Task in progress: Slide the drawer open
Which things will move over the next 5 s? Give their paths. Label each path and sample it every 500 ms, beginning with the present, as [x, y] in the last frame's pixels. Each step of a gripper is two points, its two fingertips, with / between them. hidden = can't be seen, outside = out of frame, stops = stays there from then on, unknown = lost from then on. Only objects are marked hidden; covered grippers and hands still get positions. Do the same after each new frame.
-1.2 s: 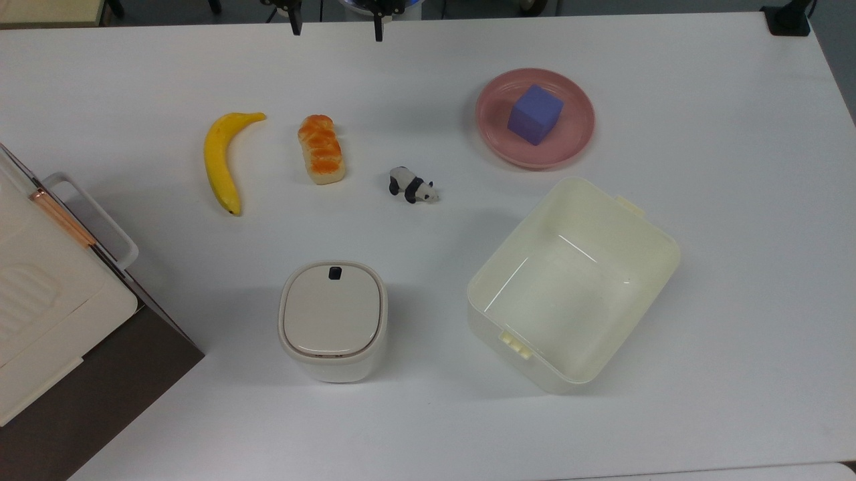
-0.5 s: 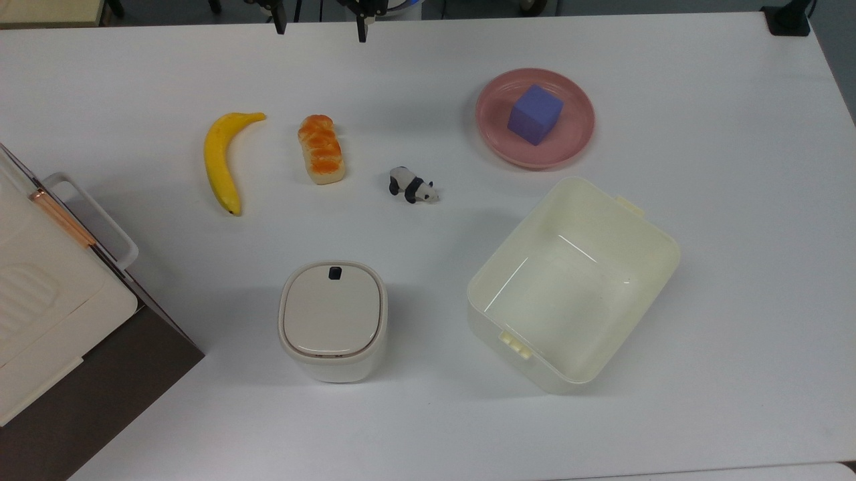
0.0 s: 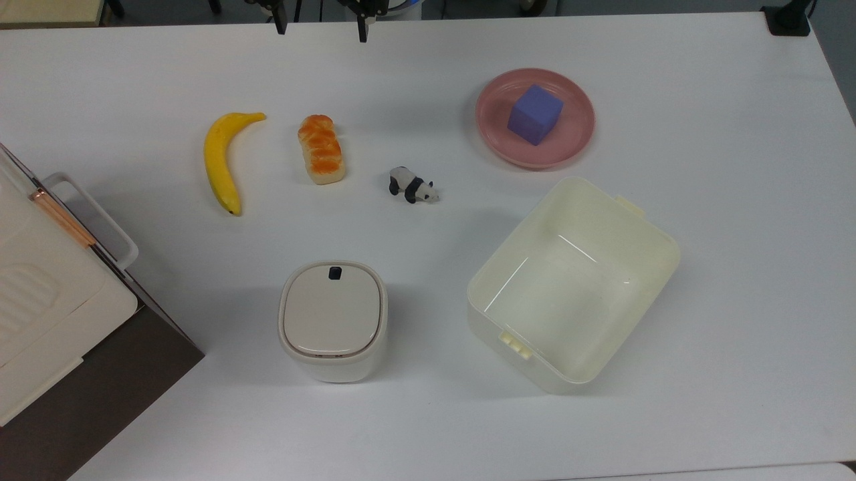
gripper: [286, 30]/[360, 37] [286, 30]/[360, 37] [286, 30]/[360, 37] [277, 40]/[352, 33] [214, 79]/[287, 66] [153, 128]/[228, 114] [137, 146]/[211, 130] [103, 179]/[176, 165] [87, 203]/[153, 190] [92, 210]/[118, 204] [95, 212]/[110, 208]

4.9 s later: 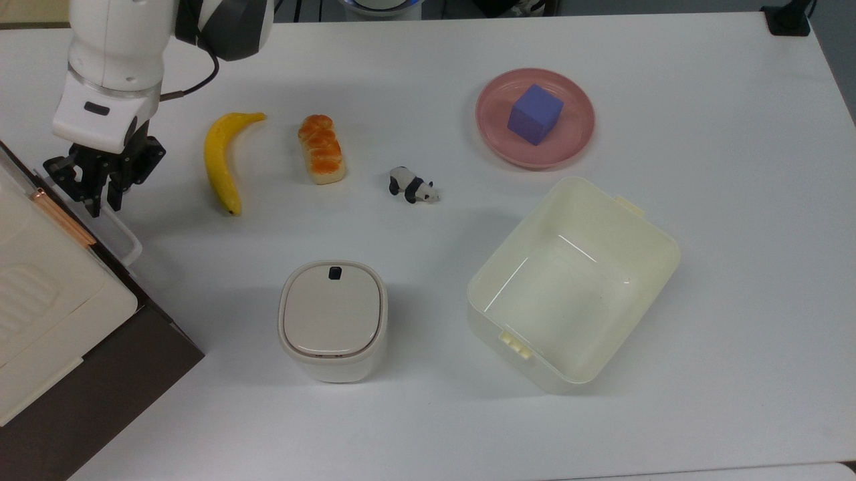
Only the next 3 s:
brown wooden drawer with white handle: [29, 275] [35, 271] [54, 258] [78, 242] stops
gripper: [94, 212]/[112, 208] [98, 212]/[108, 209] [120, 199]/[130, 196] [148, 183]/[157, 180] [165, 190]/[206, 177] [219, 176]/[278, 162] [308, 124]/[376, 109]

